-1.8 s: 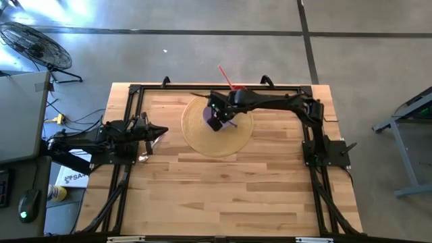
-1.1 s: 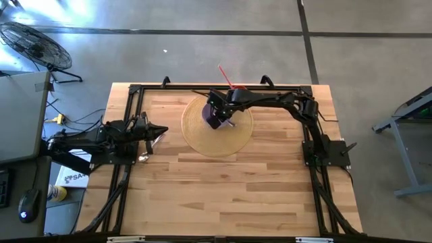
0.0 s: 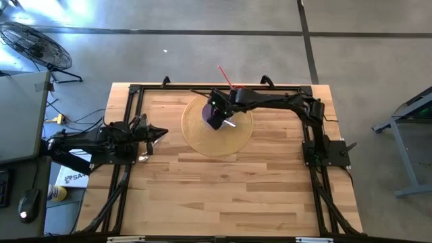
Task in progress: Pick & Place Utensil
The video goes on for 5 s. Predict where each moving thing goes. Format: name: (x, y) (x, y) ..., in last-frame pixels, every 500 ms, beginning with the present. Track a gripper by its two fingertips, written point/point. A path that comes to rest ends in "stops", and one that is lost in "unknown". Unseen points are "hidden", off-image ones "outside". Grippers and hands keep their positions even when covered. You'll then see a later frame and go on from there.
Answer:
metal spoon: (151, 148) (151, 148) (151, 148) (151, 148) (151, 148) (152, 146) (174, 135) (194, 124) (215, 113) (223, 109) (222, 110)
robot's left gripper: (168, 131)/(168, 131) (168, 135)/(170, 140) (157, 138)/(162, 142) (151, 144)/(156, 148) (149, 147)/(151, 149) (152, 145)/(153, 145) (176, 137)/(176, 137) (201, 119)/(201, 119) (222, 107)/(223, 107) (225, 110)/(225, 110) (224, 110)/(225, 111)
robot's right gripper: (217, 116)/(219, 113) (214, 131)/(216, 128) (214, 144)/(215, 141) (214, 145)/(215, 142) (216, 149)/(218, 146) (228, 153)/(230, 150) (239, 155)/(240, 152) (240, 160)/(242, 156) (247, 165)/(249, 162) stops

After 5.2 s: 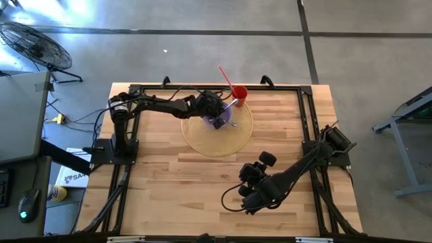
robot's left gripper: (224, 111)/(224, 112) (222, 111)/(224, 113) (215, 107)/(217, 110) (199, 123)/(200, 127) (178, 122)/(178, 126) (170, 128)/(170, 131) (170, 133)/(169, 137) (170, 134)/(170, 138) (170, 135)/(170, 139) (171, 136)/(171, 140) (172, 139)/(171, 143)
robot's right gripper: (247, 167)/(249, 163) (247, 167)/(249, 163) (243, 175)/(244, 172) (221, 177)/(221, 176) (237, 156)/(237, 156) (257, 148)/(257, 148) (263, 152)/(263, 152) (263, 137)/(263, 137) (270, 142)/(270, 142) (274, 143)/(274, 143) (274, 144)/(274, 144)

